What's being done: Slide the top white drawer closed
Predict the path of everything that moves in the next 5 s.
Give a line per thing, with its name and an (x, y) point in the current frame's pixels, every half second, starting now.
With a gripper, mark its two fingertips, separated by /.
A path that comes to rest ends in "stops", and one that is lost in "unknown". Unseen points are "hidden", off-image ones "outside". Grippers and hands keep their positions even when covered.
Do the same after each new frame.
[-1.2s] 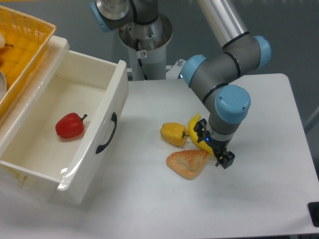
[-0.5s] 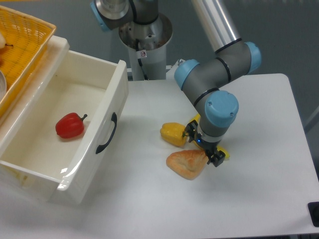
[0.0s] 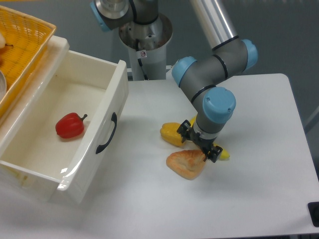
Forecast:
white drawer with black handle: (66, 124) (66, 124) (66, 124) (66, 124) (66, 124) (66, 124) (64, 124) (60, 123) (57, 121) (51, 120) (46, 118)
red bell pepper: (70, 126) (70, 126) (70, 126) (70, 126) (70, 126) (70, 126) (69, 125) (65, 124) (61, 122) (56, 121) (50, 119)
gripper: (207, 157)/(186, 140) (181, 162)/(166, 154) (156, 158)/(156, 158) (138, 149)/(138, 149) (126, 142)/(126, 142) (122, 138)/(122, 138) (114, 136)/(114, 136) (110, 133)/(110, 133) (105, 131)/(105, 131) (99, 130)/(99, 130) (94, 127)/(94, 127)

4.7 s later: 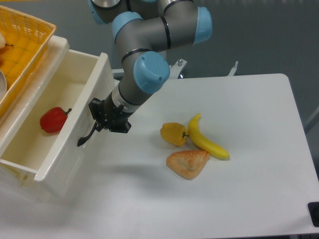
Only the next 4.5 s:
white drawer with black handle: (49, 119) (44, 118) (37, 116) (29, 114) (23, 112) (20, 111) stops
red bell pepper: (54, 120) (48, 118) (41, 117) (34, 115) (28, 113) hidden hidden hidden hidden hidden
gripper: (99, 128)/(99, 128) (93, 127)/(93, 127) (85, 125)/(85, 125) (78, 121)/(78, 121) (72, 117)/(72, 117) (68, 116)/(68, 116) (66, 116)/(66, 116) (88, 125)/(80, 119) (160, 140)/(134, 127) (242, 136)/(215, 124)

